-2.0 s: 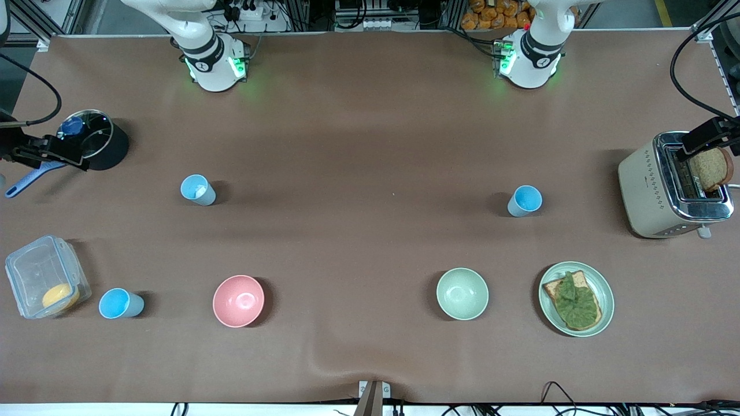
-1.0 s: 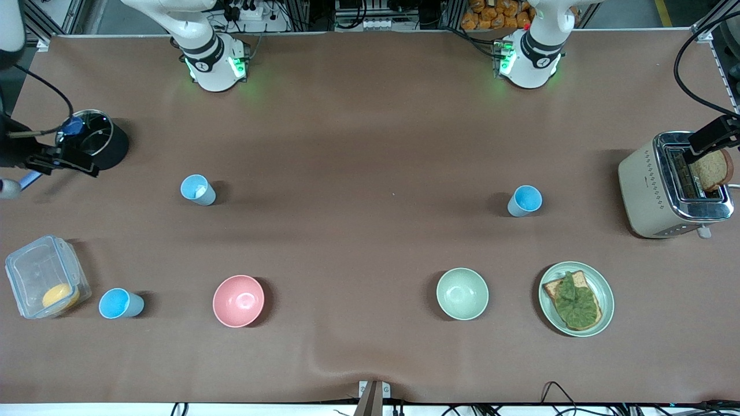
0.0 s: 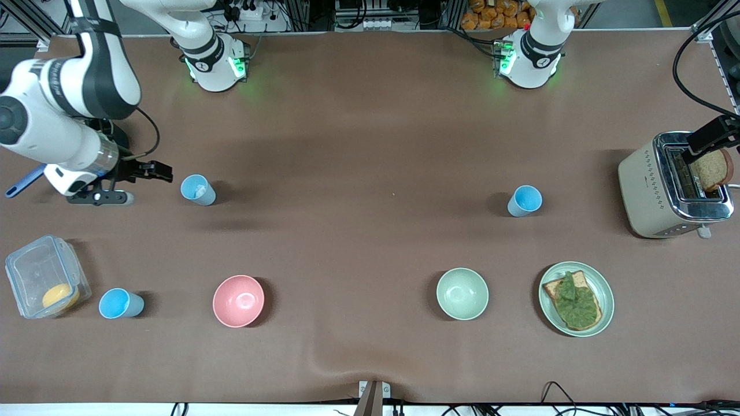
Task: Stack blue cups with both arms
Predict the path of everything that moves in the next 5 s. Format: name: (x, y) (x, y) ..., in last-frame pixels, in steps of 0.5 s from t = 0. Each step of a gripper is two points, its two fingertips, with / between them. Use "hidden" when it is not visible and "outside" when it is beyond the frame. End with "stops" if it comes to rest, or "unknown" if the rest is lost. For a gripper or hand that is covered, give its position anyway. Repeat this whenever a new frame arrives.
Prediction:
light blue cup: (198, 190) (198, 190) (198, 190) (201, 190) (204, 190) (256, 190) (311, 190) (356, 189) (374, 190) stops
robot's left gripper: (687, 160)/(739, 153) (687, 160)/(739, 153) (686, 160)/(738, 153) (686, 160)/(738, 153) (686, 160)/(738, 153) (686, 160)/(738, 153) (686, 160)/(737, 153) (683, 160)/(735, 154) (658, 161)/(710, 158) (634, 177)/(681, 173) (585, 196)/(627, 189)
robot's right gripper: (135, 179)/(169, 179) (152, 182)/(184, 180) (170, 189)/(196, 188) (180, 189)/(189, 189) (184, 188)/(185, 188) (240, 189)/(241, 189) (324, 197)/(324, 197) (366, 183)/(367, 183) (362, 186)/(363, 186) (354, 187)/(370, 189) (336, 184)/(369, 189)

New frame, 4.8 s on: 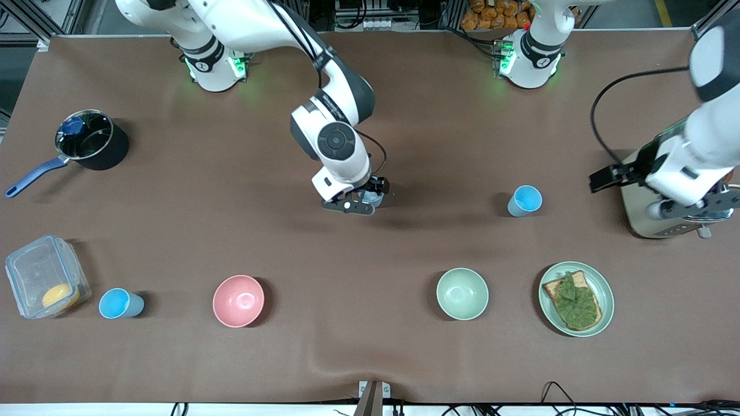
robot's left gripper: (594, 189)/(637, 182) (580, 208)/(620, 198) (560, 219)/(598, 209) (535, 223)/(570, 214) (510, 214)/(542, 208) (505, 210)/(536, 204) (503, 209)/(533, 204) (495, 211)/(525, 205) (499, 208)/(521, 204) stops
robot's right gripper: (347, 188)/(377, 192) (277, 177)/(314, 183) (166, 203)/(204, 209) (65, 171)/(105, 177) (55, 172)/(100, 177) (54, 176)/(99, 181) (50, 176)/(95, 181) (47, 166)/(94, 167) (50, 160)/(97, 160) stops

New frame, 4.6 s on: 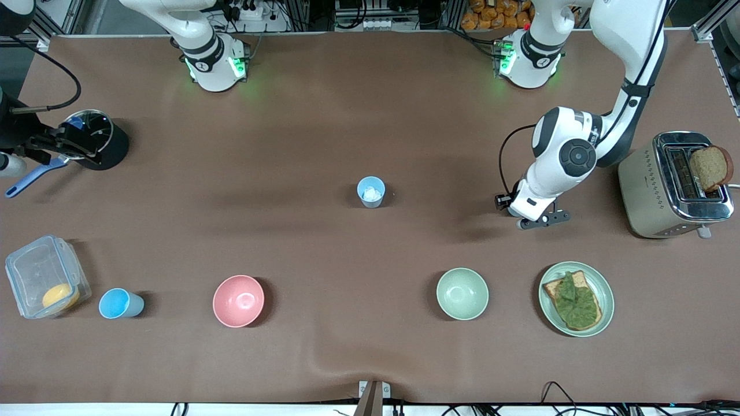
blue cup: (525, 201) (525, 201) (525, 201) (525, 201) (526, 199) (522, 196) (505, 189) (479, 175) (443, 156) (410, 144) (382, 166)
robot's left gripper: (502, 208)/(519, 204) (503, 207)/(518, 204) (506, 205)/(516, 203) (512, 204)/(514, 204) (518, 201)/(519, 201) (510, 197)/(511, 197) (496, 193)/(498, 192) (460, 174)/(461, 173) (440, 162)/(442, 161) (402, 150)/(403, 149) (383, 169)/(385, 168)
robot's right gripper: (51, 160)/(98, 160) (50, 158)/(97, 158) (44, 155)/(91, 155) (46, 155)/(93, 155) (44, 157)/(91, 157) (38, 157)/(86, 156) (27, 154)/(74, 154) (18, 151)/(68, 150) (8, 143)/(59, 142) (9, 144)/(61, 143) (19, 146)/(69, 144)

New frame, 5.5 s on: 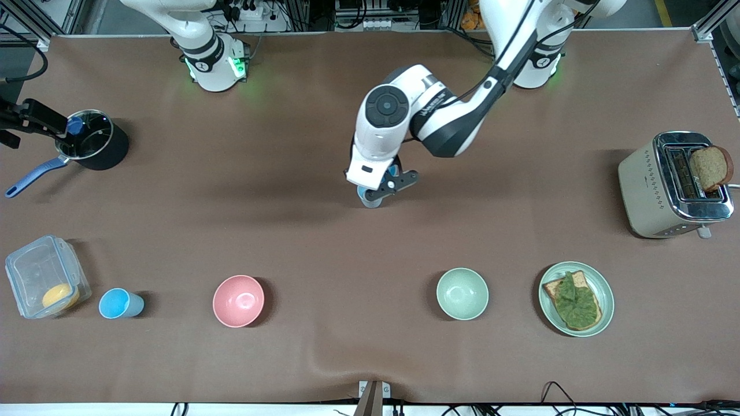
robot's left gripper: (366, 178)/(368, 178) (362, 179)/(363, 179) (361, 183)/(362, 182) (360, 184)/(361, 184) (353, 188)/(366, 183) (351, 193)/(369, 185) (387, 211)/(420, 195) (468, 241)/(504, 226) (524, 225)/(563, 215) (544, 186)/(584, 177) (589, 162)/(631, 153)

